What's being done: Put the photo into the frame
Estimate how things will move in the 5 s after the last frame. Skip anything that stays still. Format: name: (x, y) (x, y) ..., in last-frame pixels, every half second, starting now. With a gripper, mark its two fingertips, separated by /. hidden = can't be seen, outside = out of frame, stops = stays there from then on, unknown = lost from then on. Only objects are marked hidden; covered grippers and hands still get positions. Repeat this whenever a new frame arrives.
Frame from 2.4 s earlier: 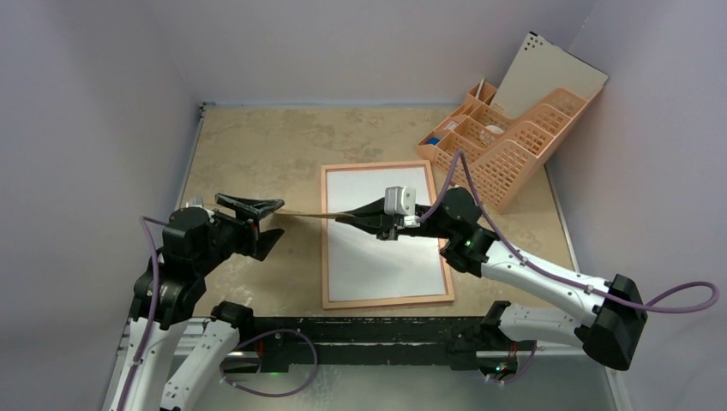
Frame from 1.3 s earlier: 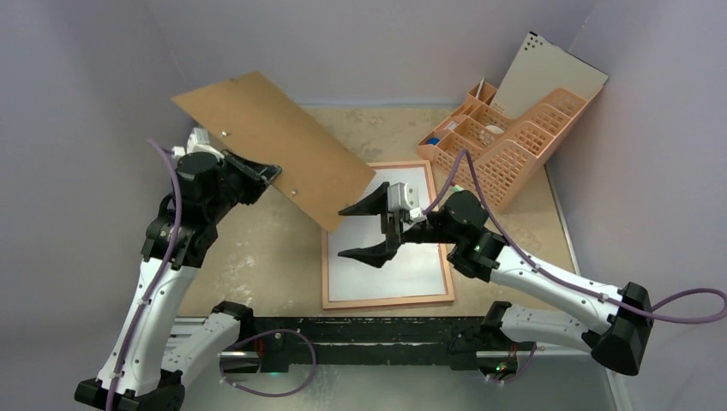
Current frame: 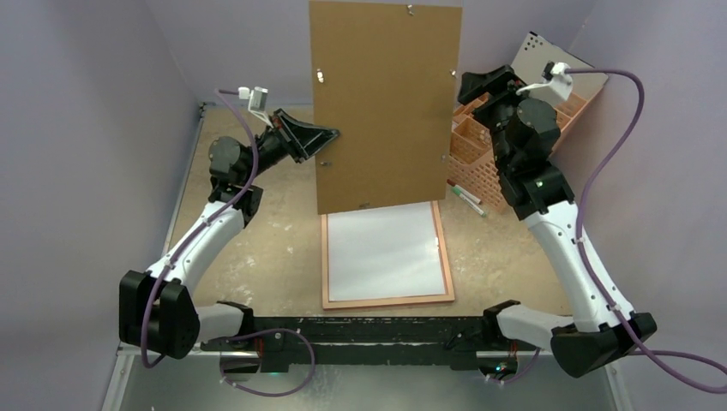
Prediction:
brown backing board: (383, 108) (380, 130) (377, 138) (377, 154) (379, 170) (380, 183) (381, 187) (381, 187) (381, 189) stops
robot's left gripper: (337, 128)/(337, 129) (332, 152)/(332, 153) (327, 150)/(327, 151) (329, 172)/(329, 172) (330, 187)/(330, 187) (333, 195)/(333, 195) stops
robot's right gripper: (468, 73)/(492, 91) (462, 76)/(485, 92) (445, 105)/(468, 110) (449, 106)/(466, 110) (426, 89)/(442, 90) (404, 95)/(411, 94) (393, 103)/(398, 102) (406, 100)/(414, 97) (402, 102)/(411, 100) (394, 108)/(401, 106) (396, 109)/(406, 105)

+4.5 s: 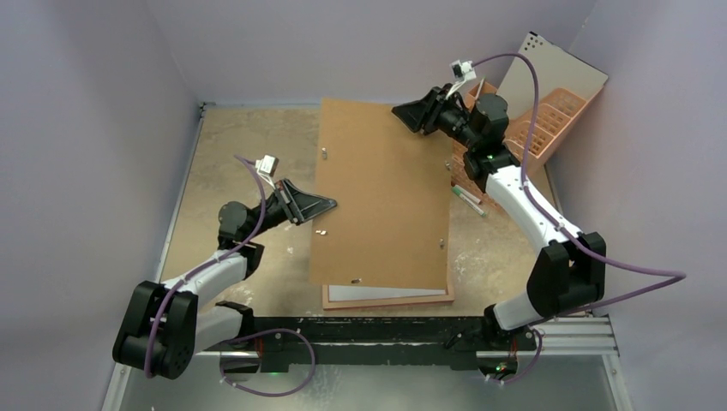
brown backing board: (382, 193) (378, 193) (376, 199) (372, 213) (371, 224) stops
robot's left gripper: (335, 200)/(335, 200) (334, 198)/(334, 198) (332, 203)/(332, 202) (332, 215)/(333, 214) (335, 224)/(335, 224) (338, 223)/(338, 223) (340, 224)/(340, 223) (339, 223)/(340, 223) (339, 222)/(340, 222) (339, 218)/(340, 218) (344, 225)/(346, 222)
robot's right gripper: (393, 109)/(401, 106) (396, 109)/(407, 105) (418, 165)/(437, 167) (429, 201)/(450, 212) (428, 219)/(448, 234) (418, 219)/(436, 233) stops

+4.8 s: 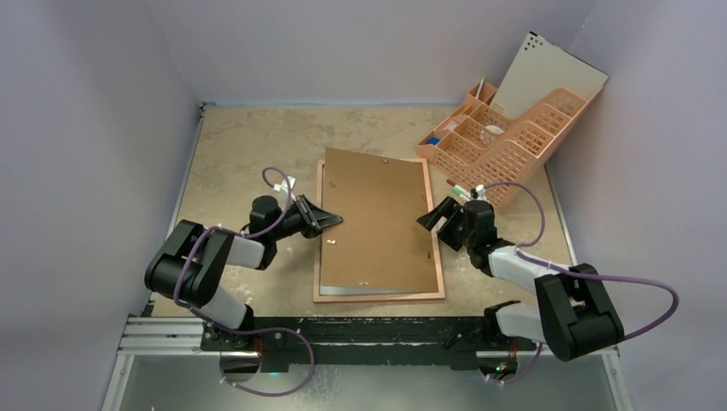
robot's left gripper: (341, 220)/(342, 218) (339, 219)/(347, 214) (329, 229)/(342, 225) (318, 231)/(336, 228) (305, 227)/(324, 224) (306, 240)/(311, 239) (310, 240)/(315, 239) (313, 243)/(321, 241) (306, 240)/(318, 237) (307, 253)/(314, 251) (309, 255)/(318, 252)
robot's right gripper: (418, 220)/(435, 233) (417, 221)/(434, 233) (416, 221)/(433, 233) (416, 221)/(433, 233) (424, 218)/(442, 229) (426, 214)/(444, 226) (425, 224)/(444, 236) (417, 219)/(434, 230) (421, 222)/(439, 232) (392, 227)/(402, 231) (335, 238)/(343, 240)

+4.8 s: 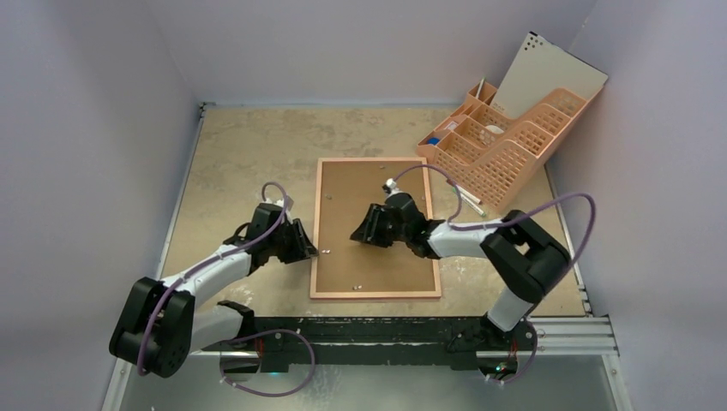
robot's right gripper: (352, 236)/(360, 238) (323, 242)/(330, 243) (321, 249)/(324, 250) (319, 251)/(325, 252) (319, 255)/(326, 256) (324, 249)/(333, 251) (319, 248)/(327, 249) (319, 252)/(325, 253) stops

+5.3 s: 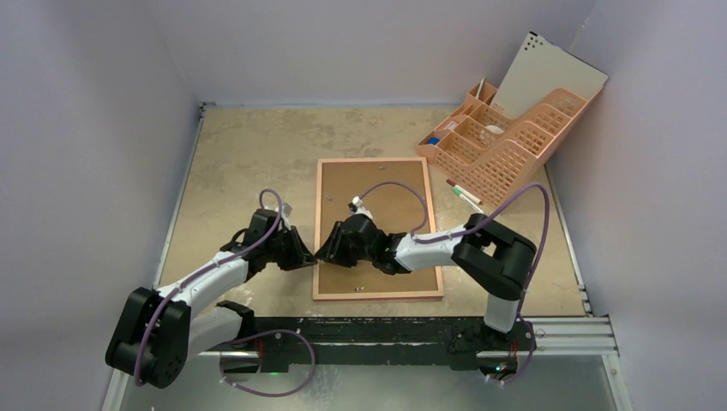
robot's left gripper: (314, 261)/(316, 260) (314, 262)/(316, 261) (314, 262)/(316, 261) (314, 261)/(315, 260) (314, 266)/(318, 264) (324, 279)/(329, 278) stops
robot's right gripper: (317, 254)/(324, 257) (320, 259)/(328, 262) (316, 255)/(323, 258) (315, 252)/(322, 255) (327, 243)/(332, 246) (336, 255)/(340, 256) (337, 263)/(339, 264) stops

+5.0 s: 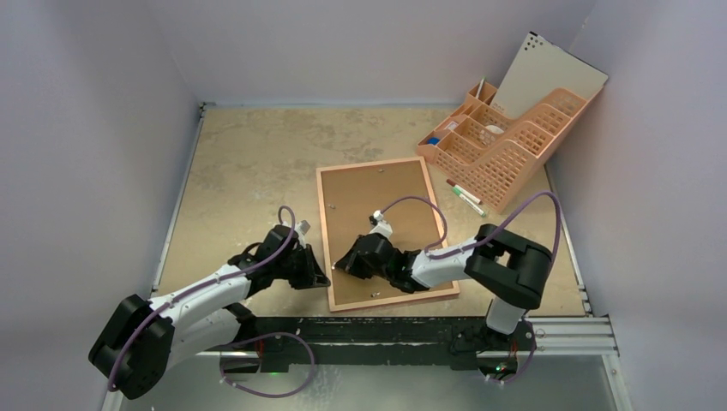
robot's left gripper: (326, 282)/(328, 282) (326, 282)/(328, 281) (325, 281)/(326, 281) (323, 281)/(327, 279) (324, 280)/(327, 279) (318, 277)/(326, 275) (313, 243)/(329, 237) (317, 234)/(328, 228) stops
robot's right gripper: (336, 264)/(337, 264) (333, 264)/(333, 264) (332, 262)/(333, 263) (334, 259)/(337, 261) (328, 262)/(330, 263) (332, 245)/(338, 248) (353, 185)/(364, 190) (334, 187)/(341, 188) (330, 196)/(332, 196) stops

